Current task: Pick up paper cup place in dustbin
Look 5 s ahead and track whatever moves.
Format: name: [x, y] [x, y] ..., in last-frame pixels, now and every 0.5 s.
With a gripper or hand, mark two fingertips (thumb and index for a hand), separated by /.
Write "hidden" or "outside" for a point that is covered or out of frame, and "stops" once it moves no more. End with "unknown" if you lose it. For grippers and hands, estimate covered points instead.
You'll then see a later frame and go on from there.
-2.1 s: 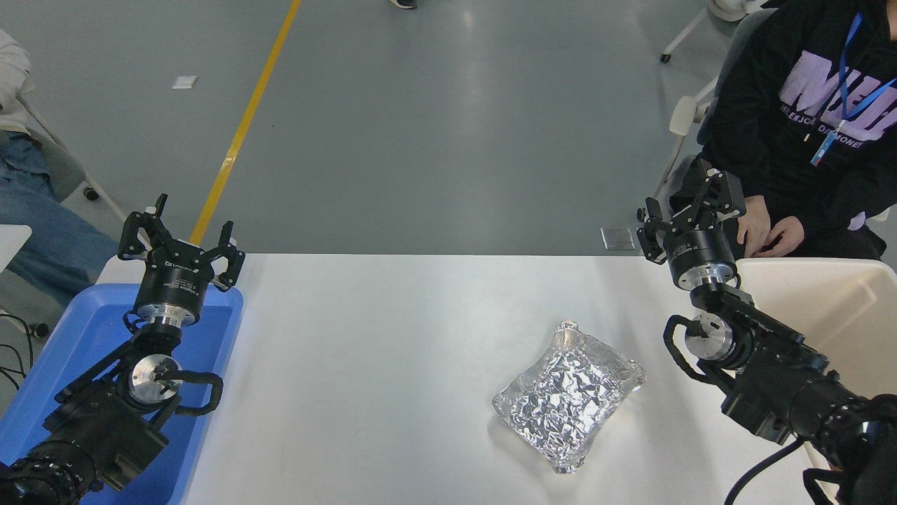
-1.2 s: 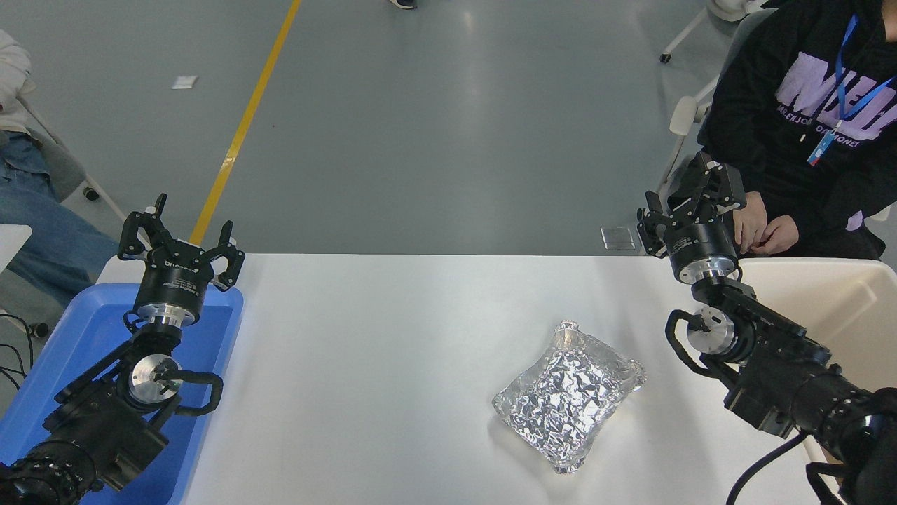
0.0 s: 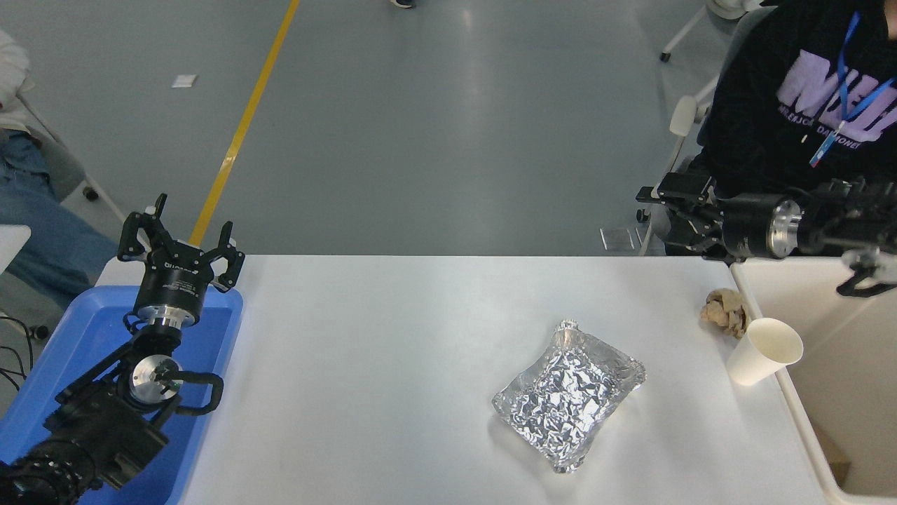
robot's right gripper: [639, 196]/[666, 235] [636, 192]/[684, 225] [708, 205]/[785, 210] [723, 158]/[807, 171] [713, 192]/[792, 209] [742, 271]/[815, 288] [750, 313]/[816, 334] [768, 326]/[832, 351] [779, 345]/[805, 358] [787, 355]/[788, 356] [784, 355]/[784, 355]

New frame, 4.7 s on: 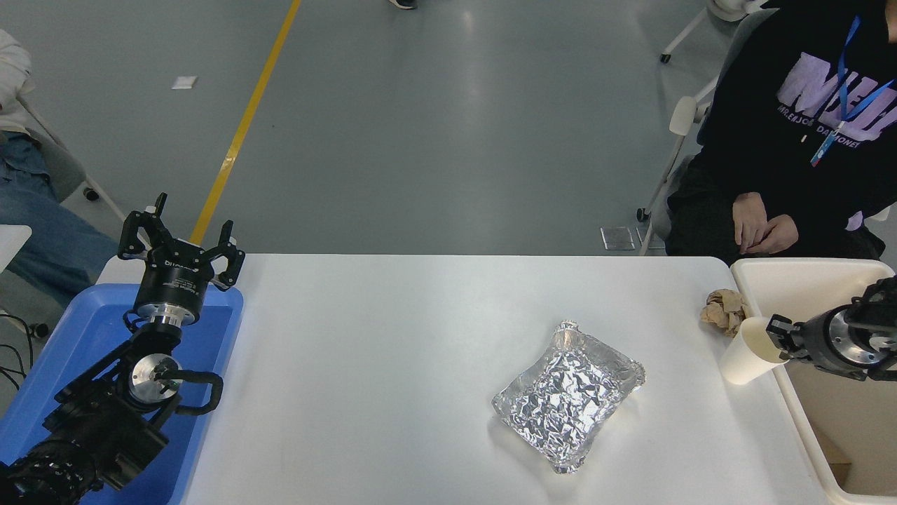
white paper cup: [755, 349] [757, 342] [751, 290] [787, 219] [864, 233] [886, 319] [886, 358] [882, 362] [879, 361] hidden hidden
human hand on the left: [764, 231]/[744, 252] [764, 231]/[744, 252] [764, 231]/[744, 251] [764, 231]/[744, 251] [763, 231]/[742, 253] [764, 233]/[744, 254] [824, 179]/[805, 205] [842, 112]/[840, 141] [854, 47]/[867, 72] [854, 17]/[882, 23] [875, 58]/[896, 83]
human hand on the right: [761, 237]/[748, 250] [761, 237]/[748, 250] [761, 236]/[748, 250] [761, 236]/[748, 250] [760, 237]/[747, 251] [762, 237]/[749, 251] [803, 200]/[785, 214] [840, 127]/[812, 142] [865, 73]/[834, 88] [822, 131]/[791, 140] [801, 155]/[777, 171]
robot's right gripper: [785, 358]/[785, 358] [791, 344]/[791, 344] [789, 292]/[789, 292] [835, 212]/[835, 212] outside outside outside outside outside outside outside

